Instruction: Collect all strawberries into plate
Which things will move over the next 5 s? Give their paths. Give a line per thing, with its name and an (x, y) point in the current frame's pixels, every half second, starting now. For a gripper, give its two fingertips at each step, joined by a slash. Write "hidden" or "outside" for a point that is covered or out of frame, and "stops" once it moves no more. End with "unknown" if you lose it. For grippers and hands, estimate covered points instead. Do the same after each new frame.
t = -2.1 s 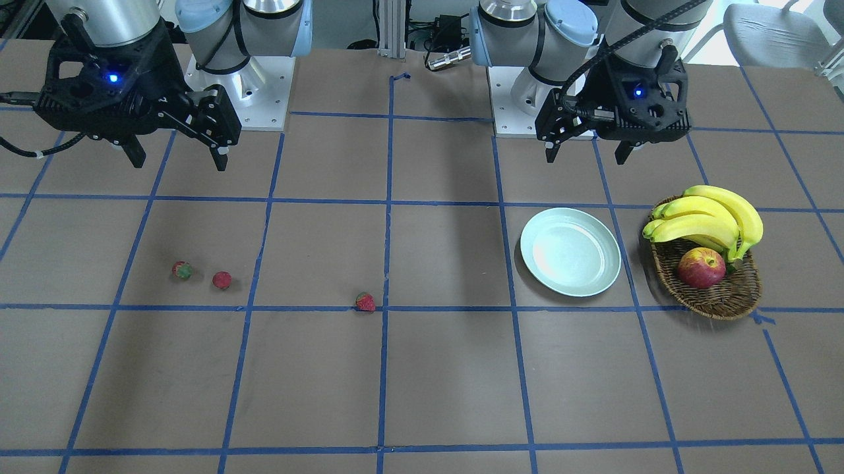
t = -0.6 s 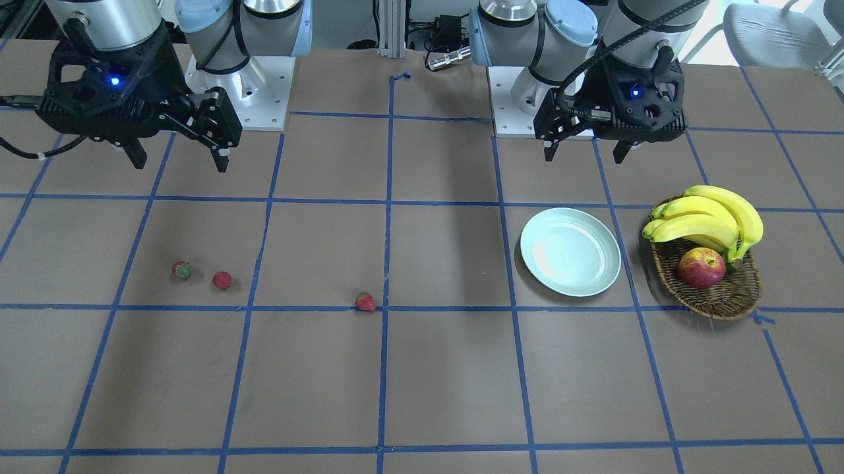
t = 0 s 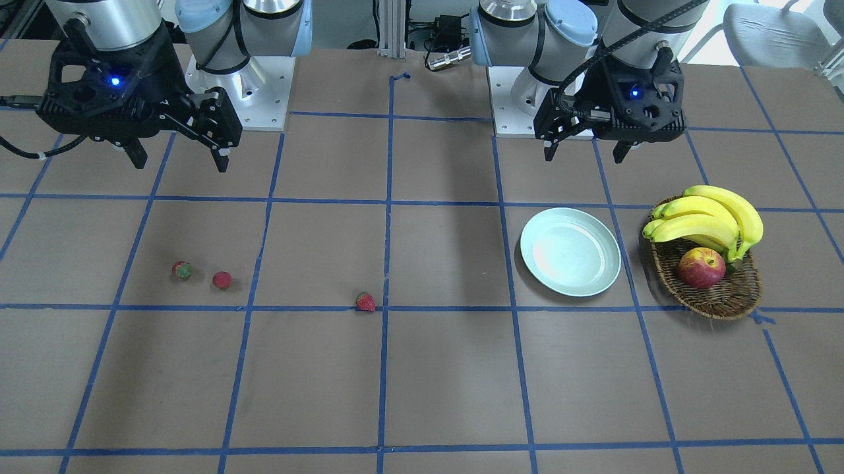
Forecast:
robot's right gripper: (222, 167)/(147, 163) (222, 167)/(147, 163) (222, 166)/(147, 162) (222, 168)/(148, 164) (280, 221)/(210, 221) (366, 291)/(309, 289) (378, 311)/(330, 307) (379, 306)/(340, 303) (376, 304)/(356, 302) (419, 282)/(402, 282) (457, 254)/(441, 254)

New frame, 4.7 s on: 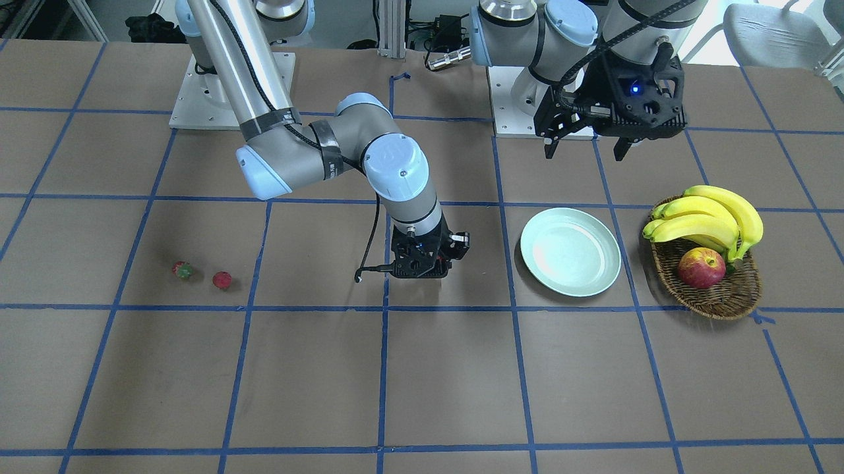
round red strawberry: (222, 280) (222, 280) (222, 280) (222, 280) (222, 280) (222, 280) (224, 281) (230, 282) (260, 283) (309, 280) (384, 269)
robot's right gripper: (446, 264)/(430, 264) (462, 251)/(440, 252) (451, 255)/(406, 256) (359, 274)/(308, 269) (271, 286)/(219, 280) (240, 279)/(193, 276) (245, 274)/(205, 273) (237, 277)/(222, 276) (237, 283)/(221, 282) (337, 272)/(322, 270) (420, 258)/(406, 257)

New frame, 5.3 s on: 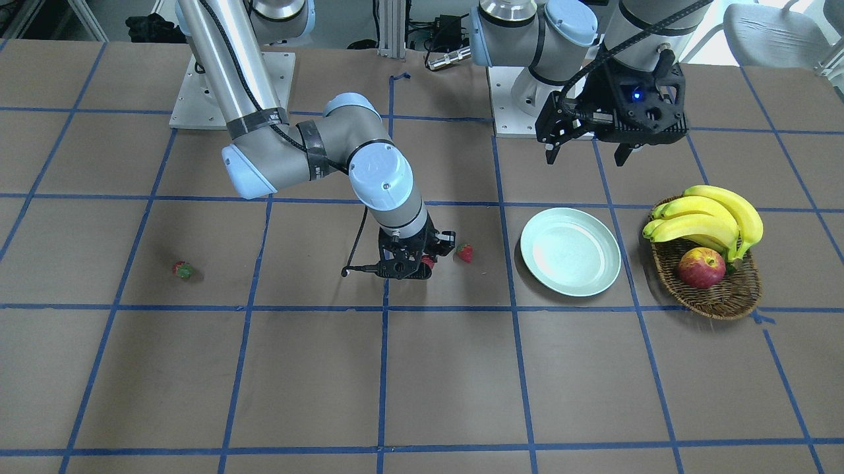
strawberry with green leafy top: (182, 270) (182, 270) (182, 270) (182, 270) (182, 270) (182, 270) (187, 271) (193, 272) (220, 270) (324, 259) (426, 257)
robot's right gripper: (434, 256)/(420, 256) (446, 252)/(422, 251) (409, 272)/(362, 268) (292, 290)/(240, 284) (210, 273)/(157, 270) (207, 264)/(161, 265) (202, 267)/(172, 268) (190, 272)/(173, 272) (233, 272)/(217, 270) (356, 258)/(340, 257) (441, 255)/(425, 254)

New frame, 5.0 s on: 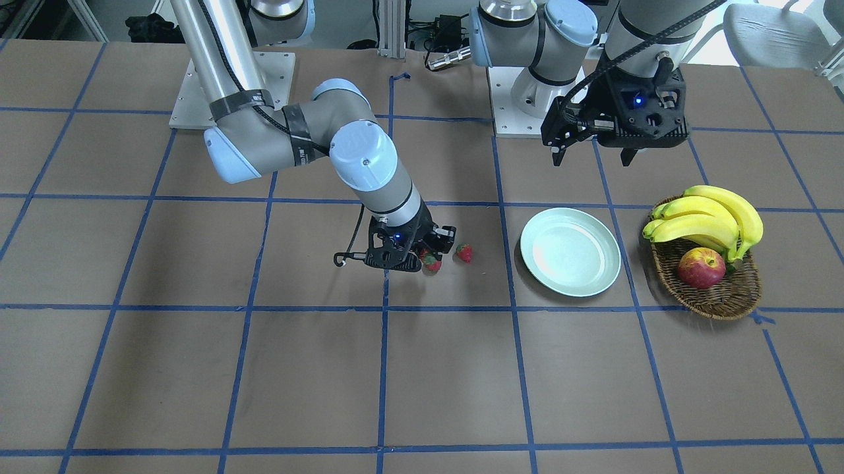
strawberry with green leafy top: (427, 257) (434, 264) (440, 270) (443, 274) (443, 274) (443, 274) (443, 274) (443, 274) (443, 274) hidden hidden
robot's left gripper: (620, 162)/(558, 162) (620, 162)/(558, 162) (620, 163)/(558, 164) (616, 166)/(555, 167) (613, 175)/(553, 176) (583, 215)/(532, 226) (538, 246)/(496, 268) (499, 261)/(464, 289) (471, 270)/(440, 300) (460, 268)/(431, 298) (448, 271)/(430, 289)
robot's right gripper: (441, 255)/(426, 254) (460, 268)/(445, 265) (466, 267)/(436, 262) (469, 261)/(424, 254) (434, 232)/(383, 227) (334, 193)/(275, 189) (295, 170)/(227, 166) (281, 169)/(211, 163) (276, 181)/(205, 175) (256, 185)/(183, 177) (253, 184)/(180, 177)

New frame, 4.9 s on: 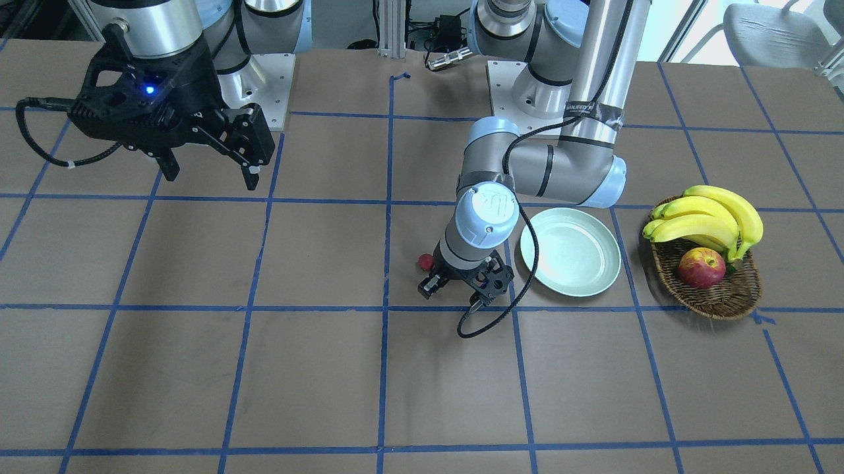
robot's left gripper: (453, 268)/(429, 293) (445, 275)/(435, 285) (488, 269)/(475, 277) (557, 255)/(542, 262) (605, 248)/(591, 255) (612, 249)/(593, 257) (597, 242)/(555, 261) (513, 231)/(477, 257) (492, 237)/(459, 263) (489, 236)/(457, 262) (479, 237)/(453, 258)
robot's right gripper: (252, 184)/(178, 176) (256, 181)/(183, 178) (260, 180)/(187, 178) (268, 177)/(197, 178) (269, 177)/(197, 177) (269, 174)/(198, 174) (271, 171)/(200, 171) (271, 170)/(200, 171) (271, 171)/(200, 171) (265, 176)/(193, 176) (261, 181)/(188, 180)

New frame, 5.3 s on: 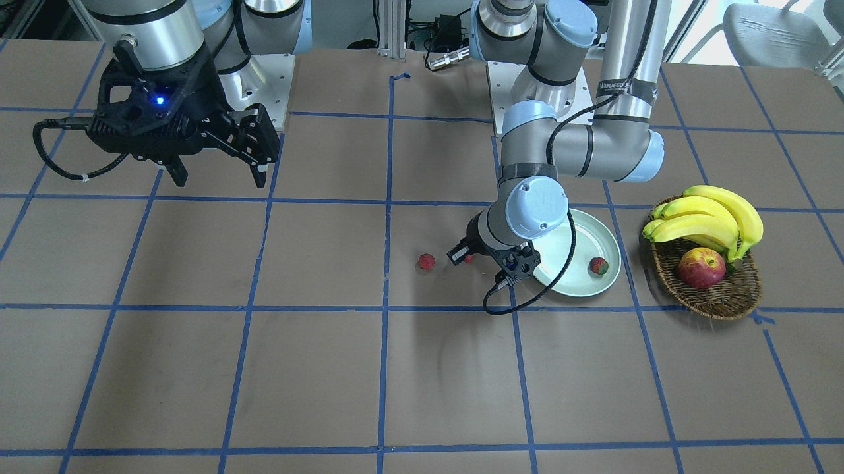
red strawberry: (467, 255) (494, 265) (524, 262) (554, 258) (572, 259) (569, 270) stops
robot's left gripper: (470, 243)/(457, 253) (493, 254)/(481, 263) (552, 255)/(539, 264) (574, 245)/(561, 252) (580, 239)/(558, 250) (578, 234)/(538, 255) (541, 238)/(504, 264) (498, 242)/(462, 271) (472, 247)/(435, 273) (457, 250)/(421, 274) (448, 248)/(416, 269)

